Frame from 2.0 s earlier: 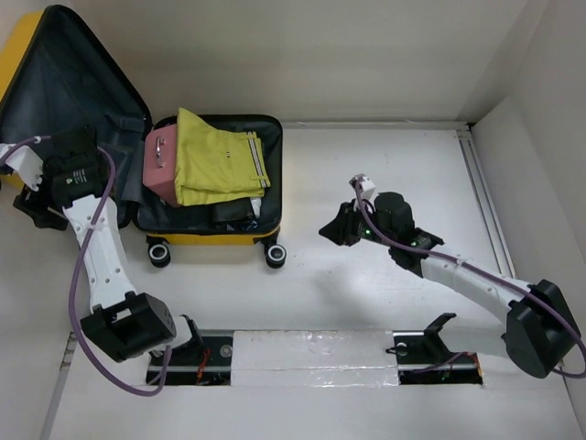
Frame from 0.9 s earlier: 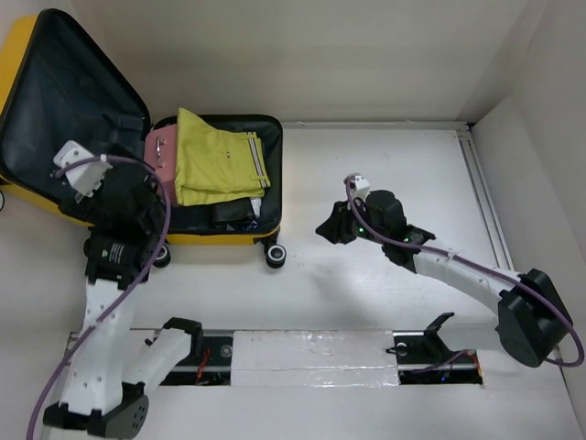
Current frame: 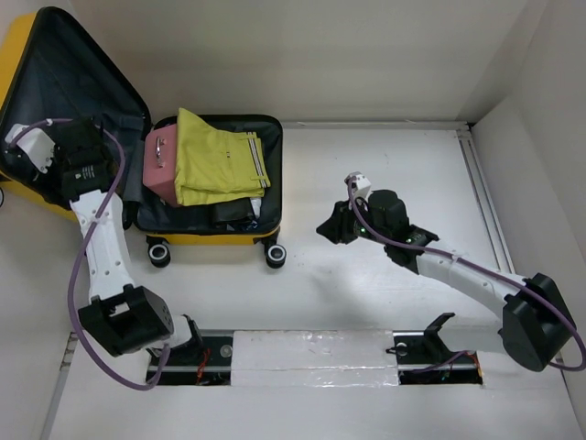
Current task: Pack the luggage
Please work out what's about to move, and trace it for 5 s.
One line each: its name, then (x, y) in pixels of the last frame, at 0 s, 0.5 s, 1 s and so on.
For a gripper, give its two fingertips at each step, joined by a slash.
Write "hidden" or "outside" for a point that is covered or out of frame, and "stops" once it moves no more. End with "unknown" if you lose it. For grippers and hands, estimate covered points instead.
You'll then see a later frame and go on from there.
yellow Pikachu suitcase: (137, 145) (161, 147) (220, 163) (229, 170) (230, 170) (240, 168) (264, 160) (272, 158) (272, 158) (284, 165) (305, 180)
robot's left gripper: (48, 198)/(59, 179) (110, 169)/(114, 166) (279, 201)/(315, 216) (217, 147)/(228, 143) (119, 178)/(120, 175) (164, 216)/(165, 213) (281, 250)/(283, 248) (236, 153)/(244, 145) (160, 129)/(165, 122) (209, 164)/(213, 158) (239, 222)/(243, 217)
robot's right gripper: (317, 228)/(323, 225) (319, 228)/(325, 226) (331, 218)/(338, 216) (345, 213)/(345, 213) (348, 213)/(348, 213) (355, 209)/(355, 209) (379, 200)/(379, 200) (374, 206)/(374, 206) (367, 208)/(367, 208) (368, 193)/(368, 193) (384, 169)/(384, 169)

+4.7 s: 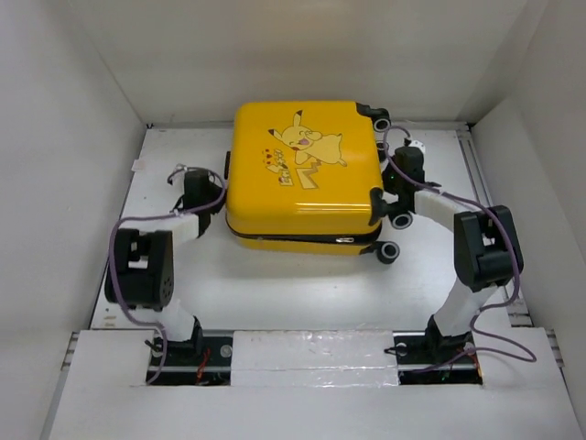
robot's left gripper: (225, 196)/(229, 191) (270, 262)/(276, 259) (261, 249)/(270, 245) (227, 150)/(237, 141) (210, 114)/(220, 106) (229, 175)/(237, 166) (215, 202)/(222, 191) (189, 136)/(202, 116) (326, 246)/(333, 248) (289, 278)/(300, 277) (296, 265)/(308, 264)
robot's right gripper: (378, 179)/(378, 179) (365, 145)/(365, 145) (366, 114)/(377, 116) (386, 186)/(386, 186) (388, 213)/(388, 213) (378, 217)/(378, 217) (373, 189)/(373, 189) (381, 186)/(387, 188) (383, 235)/(389, 235) (368, 244)/(374, 242) (361, 239)/(367, 235)

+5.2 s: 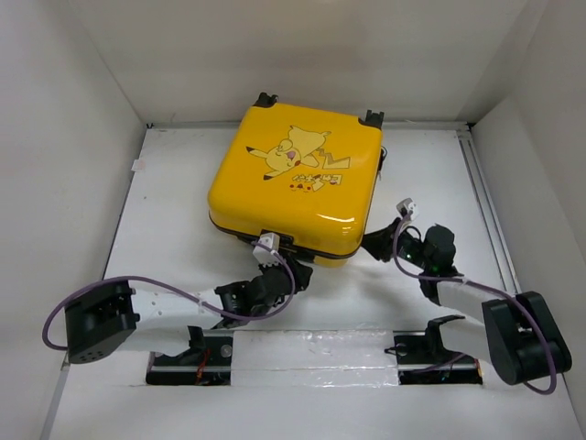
yellow Pikachu suitcase: (298, 182) (295, 181) (295, 181) (297, 172) (296, 172) (296, 172) (301, 175) (316, 182) (322, 186) (320, 182) (311, 174)
robot's left gripper: (299, 268)/(310, 267) (307, 258)/(318, 257) (312, 257)/(323, 257) (310, 252)/(323, 252) (247, 234)/(274, 223) (170, 178)/(189, 148) (199, 177)/(217, 152) (227, 198)/(241, 176) (225, 208)/(241, 187) (224, 207)/(241, 187) (217, 208)/(232, 189)
robot's right gripper: (356, 239)/(359, 236) (351, 239)/(351, 239) (342, 263)/(342, 263) (323, 259)/(323, 259) (322, 258)/(322, 258) (321, 260)/(321, 260) (317, 259)/(317, 259) (274, 256)/(274, 256) (284, 253)/(288, 247) (421, 199)/(421, 199) (371, 170)/(371, 170)

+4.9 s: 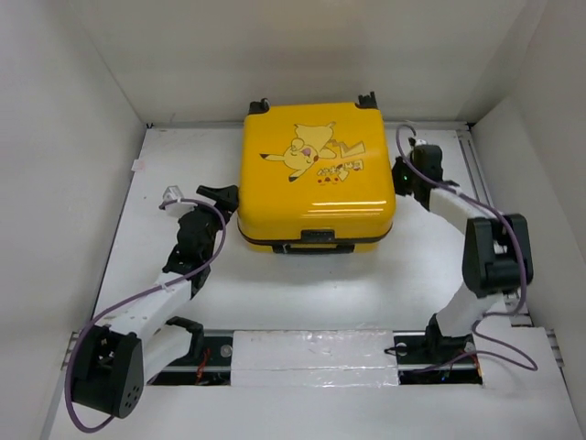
yellow Pikachu suitcase: (316, 177) (299, 170) (299, 173) (299, 173) (299, 173) (299, 171) (309, 170) (314, 171) (316, 177) stops
robot's left gripper: (221, 207)/(237, 187) (241, 217)/(260, 201) (241, 207)/(270, 192) (225, 204)/(247, 185) (230, 231)/(235, 227) (243, 235)/(247, 232) (273, 245)/(277, 244) (260, 253)/(288, 246) (207, 194)/(221, 167) (215, 163)/(220, 134) (224, 153)/(224, 136)
robot's right gripper: (379, 184)/(379, 184) (366, 154)/(374, 156) (369, 167)/(369, 167) (317, 266)/(323, 261) (302, 244)/(309, 240) (300, 241)/(300, 241) (311, 255)/(311, 255) (306, 261)/(306, 261) (309, 270)/(309, 270) (308, 276)/(308, 276) (305, 277)/(305, 277)

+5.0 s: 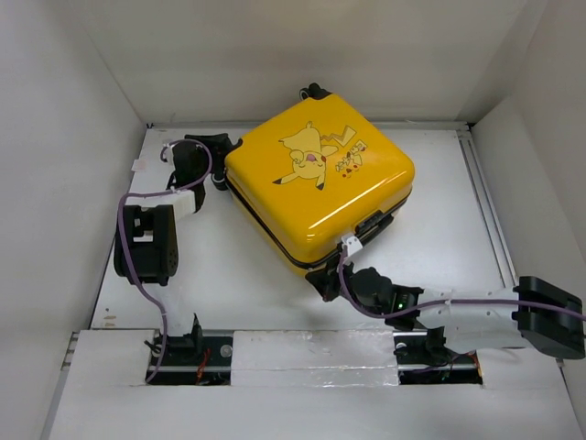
yellow Pikachu suitcase: (317, 181) (307, 186) (290, 183) (289, 181) (313, 171) (316, 174) (315, 173) (308, 169) stops
robot's left gripper: (224, 152)/(224, 135) (207, 172)/(208, 156) (187, 212)/(189, 196) (182, 211)/(187, 195) (216, 199)/(226, 185) (218, 200)/(228, 186) (215, 200)/(224, 185) (285, 236)/(287, 235) (247, 215)/(269, 199) (204, 197)/(213, 170) (214, 182)/(221, 155)
robot's right gripper: (305, 277)/(305, 277) (316, 278)/(316, 278) (343, 257)/(343, 257) (336, 259)/(336, 259) (375, 234)/(375, 234) (369, 240)/(369, 240) (361, 260)/(361, 260) (328, 244)/(328, 244) (350, 245)/(350, 245) stops

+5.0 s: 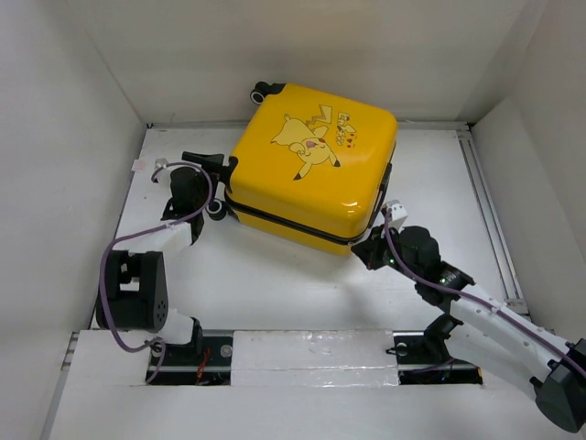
yellow Pikachu suitcase: (311, 168) (312, 168) (310, 174) (310, 178) (325, 179) (345, 174) (346, 174) (347, 175) (347, 175) (348, 176) (320, 177)
robot's left gripper: (214, 182)/(221, 155) (216, 171)/(219, 154) (212, 197)/(218, 181) (218, 213)/(228, 197) (240, 221)/(256, 207) (276, 220)/(290, 213) (250, 203)/(277, 188) (230, 151)/(245, 131) (240, 137)/(254, 120) (247, 134)/(254, 122) (211, 174)/(218, 162)
robot's right gripper: (351, 247)/(351, 247) (349, 247)/(349, 247) (365, 240)/(365, 240) (348, 248)/(348, 248) (322, 254)/(322, 254) (305, 259)/(305, 259) (311, 259)/(311, 259) (314, 260)/(314, 260) (314, 261)/(314, 261) (315, 261)/(315, 261) (337, 263)/(337, 263)

